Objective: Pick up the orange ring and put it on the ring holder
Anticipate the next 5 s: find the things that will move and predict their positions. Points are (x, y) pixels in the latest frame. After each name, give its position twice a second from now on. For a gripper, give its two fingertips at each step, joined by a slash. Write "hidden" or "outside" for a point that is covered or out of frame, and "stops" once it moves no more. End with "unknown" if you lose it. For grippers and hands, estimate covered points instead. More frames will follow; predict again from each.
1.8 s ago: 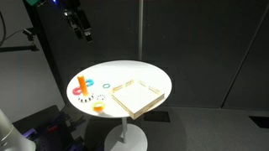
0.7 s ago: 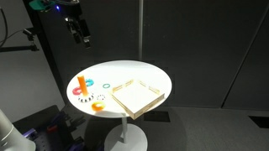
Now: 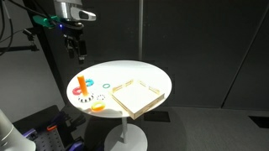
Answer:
gripper: (81, 65)/(72, 59) (83, 77)/(74, 72) (90, 81)/(81, 76) (93, 84)/(84, 79) (94, 85)/(85, 79) (101, 92)/(92, 86) (102, 100)/(93, 93) (104, 105)/(95, 99) (105, 107)/(95, 102) (105, 109)/(96, 104) (107, 111)/(98, 106)

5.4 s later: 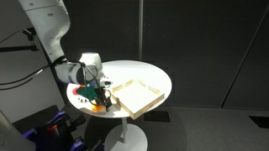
orange ring: (98, 106) (99, 103) (100, 101) (100, 97) (100, 85) (94, 76) (87, 66) (82, 68) (79, 72) (80, 74) (81, 74)
gripper: (108, 111)/(100, 106) (108, 111)/(100, 107) (105, 108)/(103, 107) (104, 100)/(103, 99) (104, 88)/(103, 87) (101, 76)/(100, 75) (92, 69)/(91, 68) (87, 70)/(85, 70) (84, 74)/(82, 74) (82, 76)/(81, 76) (86, 77)/(84, 76)

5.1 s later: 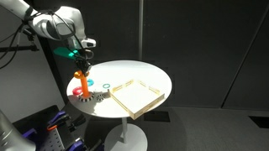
gripper: (86, 77)/(85, 76) (89, 75)/(87, 74) (90, 74)/(89, 73) (90, 73)/(89, 73) (90, 72)/(89, 71) (88, 72)/(87, 72) (86, 73)/(85, 73) (85, 74)/(84, 74) (84, 74)/(82, 73) (83, 75)/(81, 74) (83, 77)/(79, 74)

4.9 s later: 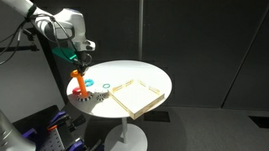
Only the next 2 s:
orange ring: (78, 73) (82, 86) (84, 94) stops
gripper: (83, 76)/(80, 75) (86, 77)/(78, 72) (89, 78)/(80, 72) (95, 80)/(86, 76) (96, 85)/(87, 80)

